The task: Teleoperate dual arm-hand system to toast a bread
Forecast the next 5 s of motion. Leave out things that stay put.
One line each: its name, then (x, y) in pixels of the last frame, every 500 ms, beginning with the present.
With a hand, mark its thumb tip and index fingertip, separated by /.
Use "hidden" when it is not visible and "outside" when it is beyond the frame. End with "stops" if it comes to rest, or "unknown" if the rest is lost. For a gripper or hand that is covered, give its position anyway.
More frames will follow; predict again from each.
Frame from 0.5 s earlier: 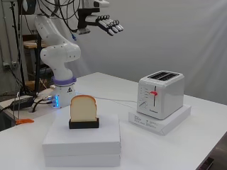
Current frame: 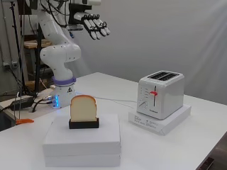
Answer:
slice of bread: (84, 110) (84, 110) (84, 110) (90, 104) (121, 70) (158, 62) (166, 67) (166, 67) (166, 66) (165, 67) (168, 74)
five-fingered robot hand: (99, 32)/(109, 34) (94, 57)/(100, 59) (89, 83)/(92, 85) (90, 96)/(91, 98) (118, 62)/(120, 60) (155, 57)/(162, 56) (164, 62)/(173, 62) (164, 62)/(172, 62) (164, 62)/(172, 61) (163, 62)/(172, 62) (166, 59)/(176, 60)

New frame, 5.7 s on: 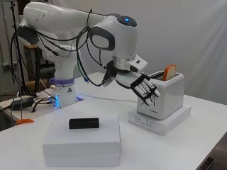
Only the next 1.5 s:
slice of bread: (169, 77) (169, 77) (169, 79) (169, 82)
red toaster lever: (154, 93) (154, 94) (154, 97) (154, 103)
five-fingered robot hand: (148, 90)/(159, 95) (148, 97)/(163, 104) (150, 102)/(165, 109) (150, 110)/(163, 119)

